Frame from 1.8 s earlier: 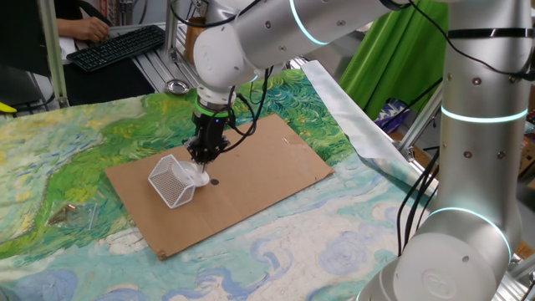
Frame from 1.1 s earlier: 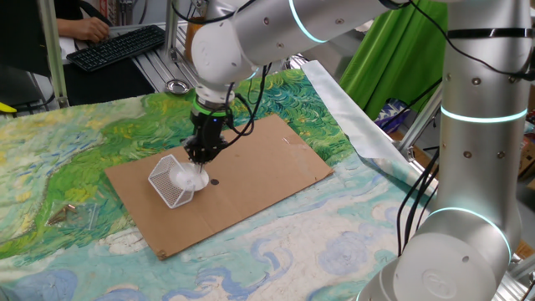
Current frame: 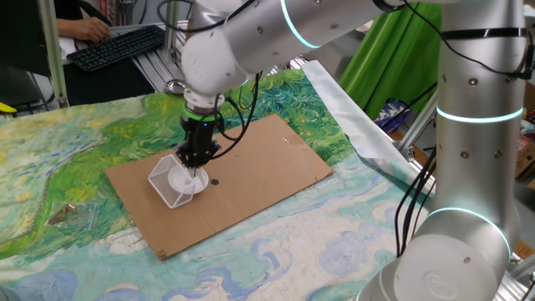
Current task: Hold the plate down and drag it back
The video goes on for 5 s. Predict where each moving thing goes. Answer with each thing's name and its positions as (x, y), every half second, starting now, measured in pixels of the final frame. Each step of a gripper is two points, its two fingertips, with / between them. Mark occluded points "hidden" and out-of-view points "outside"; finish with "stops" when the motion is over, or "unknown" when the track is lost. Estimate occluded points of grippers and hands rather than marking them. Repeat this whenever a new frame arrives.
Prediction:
small white plate: (188, 179) (189, 177) (190, 175) (190, 177) (189, 179) (189, 179) (189, 179) (190, 178) (195, 175) (200, 173) (202, 173)
gripper: (192, 175)/(192, 175) (197, 174)/(197, 174) (201, 172)/(201, 172) (198, 173)/(198, 173) (193, 176)/(193, 176) (190, 177)/(196, 176) (190, 177)/(197, 176) (191, 176)/(198, 175) (194, 175)/(201, 173) (196, 173)/(209, 170) (200, 171)/(214, 169)

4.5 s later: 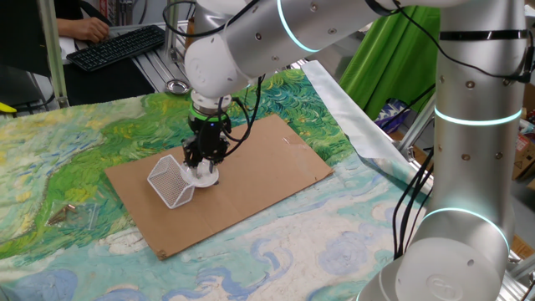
gripper: (195, 173)/(209, 171) (199, 171)/(213, 169) (200, 171)/(214, 169) (200, 169)/(214, 171) (200, 168)/(214, 172) (200, 166)/(214, 173) stops

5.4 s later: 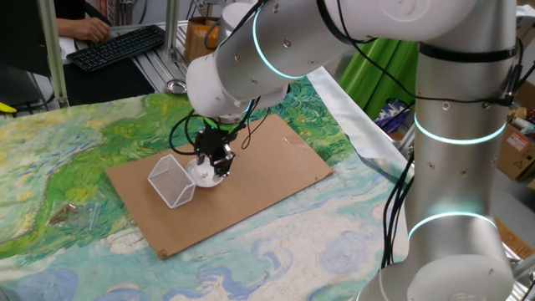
gripper: (202, 162)/(216, 175) (204, 160)/(218, 173) (206, 158)/(220, 171) (209, 155)/(223, 168) (211, 154)/(225, 167) (210, 154)/(225, 167) (207, 154)/(221, 167) (206, 155)/(220, 168) (205, 156)/(219, 169) (208, 159)/(217, 168) (209, 159)/(218, 168)

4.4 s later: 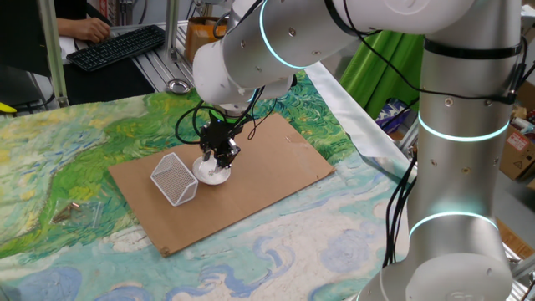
gripper: (207, 157)/(218, 169) (208, 159)/(217, 168) (210, 160)/(219, 169) (212, 159)/(221, 168) (212, 155)/(226, 168) (213, 154)/(227, 167) (208, 157)/(221, 166) (213, 162)/(214, 163) (212, 164)/(212, 164) (211, 166)/(211, 166) (216, 165)/(216, 165)

